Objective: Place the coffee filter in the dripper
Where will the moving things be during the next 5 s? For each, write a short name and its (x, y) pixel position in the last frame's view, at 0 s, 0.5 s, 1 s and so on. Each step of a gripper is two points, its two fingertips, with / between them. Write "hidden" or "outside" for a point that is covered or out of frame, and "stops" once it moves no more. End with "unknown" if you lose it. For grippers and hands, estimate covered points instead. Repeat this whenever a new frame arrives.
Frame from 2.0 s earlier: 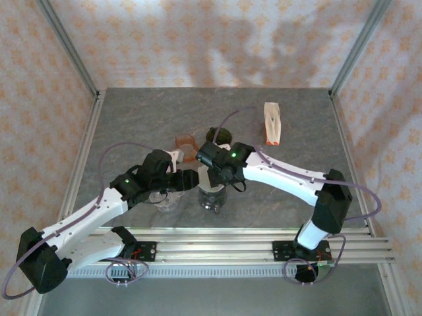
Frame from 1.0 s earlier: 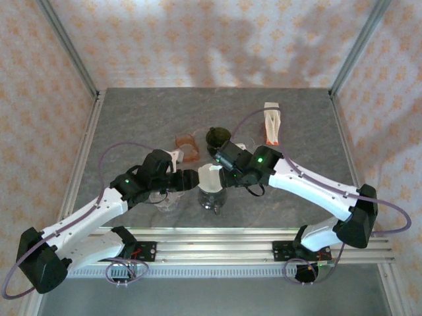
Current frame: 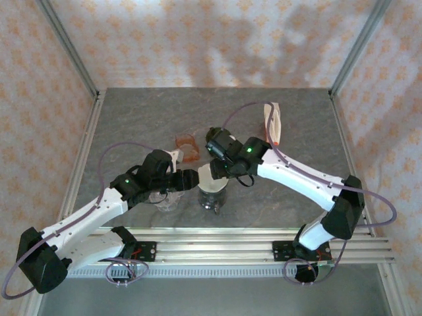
robot's left gripper: (189, 180)/(199, 178) (189, 180)/(199, 178) (189, 180)/(199, 178) (189, 180)/(199, 178) (189, 180)/(199, 178) (189, 180)/(199, 178) (189, 180)/(199, 178) (188, 180)/(200, 178) (187, 179)/(200, 176) (182, 174)/(196, 172) (162, 171)/(175, 165)
robot's right gripper: (217, 171)/(233, 168) (220, 168)/(235, 165) (212, 167)/(230, 163) (210, 166)/(227, 162) (221, 168)/(238, 167) (223, 182)/(239, 180) (224, 184)/(239, 182) (224, 181)/(241, 179) (224, 180)/(241, 178) (228, 174)/(246, 173) (248, 179)/(265, 179)

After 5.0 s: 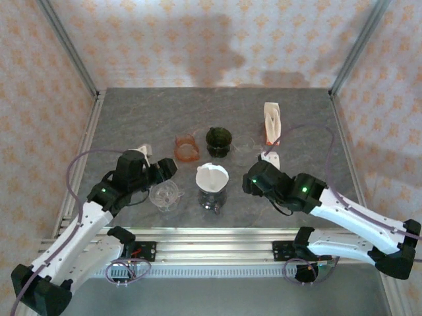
amber glass carafe: (187, 148) (187, 148) (187, 148) (186, 149) (181, 155) (160, 165) (148, 171) (147, 175) stops
robot's left gripper: (162, 171)/(175, 165) (171, 160)/(181, 154) (172, 146)/(180, 141) (173, 146)/(176, 144) (171, 151)/(171, 151) (148, 159)/(149, 159) (134, 169)/(135, 169) (133, 174)/(135, 173) (130, 175)/(138, 171) (128, 169)/(146, 155) (130, 168)/(149, 152)
robot's right gripper: (248, 179)/(265, 179) (245, 192)/(261, 192) (246, 191)/(261, 192) (247, 192)/(262, 192) (248, 193)/(263, 194) (248, 192)/(263, 193) (248, 193)/(263, 193) (247, 195)/(261, 195) (245, 195)/(260, 196) (232, 208)/(243, 208) (224, 211)/(231, 210)

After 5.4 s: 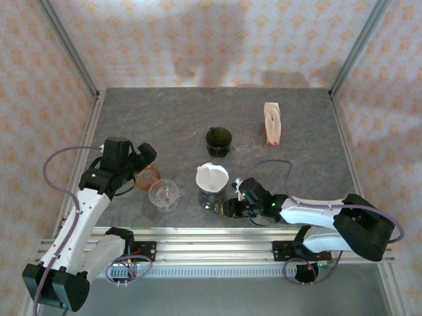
white paper coffee filter: (212, 178) (209, 173) (201, 162) (191, 148) (181, 136) (177, 132) stops
dark grey glass carafe with dripper: (212, 195) (209, 190) (201, 179) (192, 166) (184, 154) (181, 151) stops
clear dripper: (165, 195) (165, 195) (165, 195) (165, 195) (165, 195) (165, 195) (168, 194) (170, 194) (186, 191) (217, 188) (232, 188)
robot's left gripper: (131, 168)/(150, 152) (132, 170)/(150, 154) (132, 175)/(150, 160) (132, 181)/(149, 166) (133, 186)/(148, 171) (134, 189)/(149, 174) (142, 192)/(156, 180) (153, 193)/(166, 184) (171, 195)/(183, 191) (214, 188)/(225, 187) (217, 183)/(232, 183)
robot's right gripper: (223, 209)/(228, 209) (217, 202)/(221, 201) (209, 189)/(214, 189) (203, 174)/(207, 174) (194, 164)/(198, 164) (192, 162)/(197, 163) (195, 170)/(205, 172) (213, 164)/(225, 164) (229, 168)/(241, 169) (246, 166)/(259, 168) (251, 168)/(264, 171)

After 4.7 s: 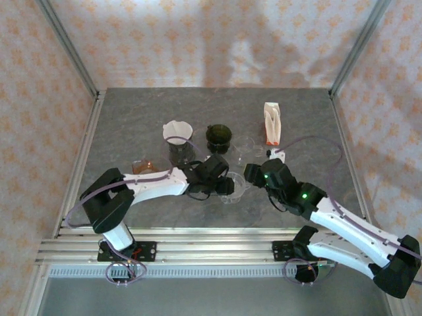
amber glass carafe: (146, 174) (146, 174) (147, 175) (147, 175) (148, 175) (151, 177) (154, 178) (193, 192) (202, 196) stops
robot's left gripper: (220, 188)/(231, 188) (212, 178)/(228, 177) (152, 171)/(165, 164) (129, 189)/(142, 177) (130, 181)/(137, 173) (132, 179)/(135, 176) (136, 180)/(136, 180) (172, 185)/(172, 185) (194, 188)/(194, 188) (191, 187)/(197, 189) (180, 173)/(202, 175)
robot's right gripper: (249, 167)/(262, 169) (250, 168)/(264, 171) (248, 168)/(262, 170) (248, 167)/(262, 170) (249, 168)/(263, 170) (249, 169)/(263, 171) (249, 169)/(263, 172) (251, 169)/(265, 172) (253, 171)/(267, 174) (253, 171)/(267, 175) (244, 179)/(257, 182)

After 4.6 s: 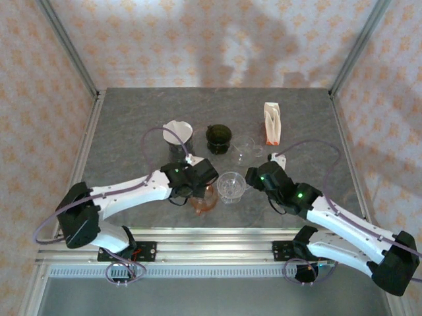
clear dripper: (231, 188) (231, 188) (230, 188) (231, 188) (231, 188) (231, 187) (226, 172) (217, 176) (208, 182) (201, 186) (202, 185)
robot's left gripper: (189, 184)/(199, 186) (168, 174)/(194, 175) (158, 178)/(184, 177) (157, 181)/(182, 181) (154, 184)/(179, 183) (153, 187)/(178, 185) (148, 181)/(173, 178) (140, 181)/(165, 178) stops
robot's right gripper: (251, 172)/(265, 175) (242, 182)/(254, 185) (242, 184)/(249, 186) (242, 182)/(252, 184) (241, 187)/(249, 190) (246, 186)/(246, 186) (238, 170)/(238, 170) (215, 181)/(215, 181) (214, 180)/(214, 180) (214, 179)/(217, 179) (212, 175)/(227, 174)

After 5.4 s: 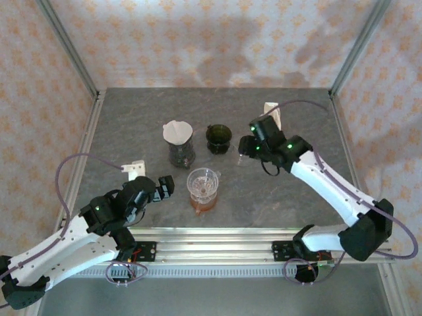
flat white paper coffee filter: (272, 122) (272, 122) (272, 122) (272, 122) (272, 122) (272, 122) (272, 122) (272, 121) (271, 119) (263, 124) (249, 137)
robot's right gripper: (243, 146)/(255, 149) (268, 119)/(274, 120) (275, 116)/(279, 117) (273, 117)/(277, 119) (273, 115)/(277, 116) (273, 117)/(275, 117) (274, 116)/(275, 116) (278, 111)/(278, 111) (280, 105)/(280, 105) (274, 110)/(274, 110) (245, 138)/(245, 138)

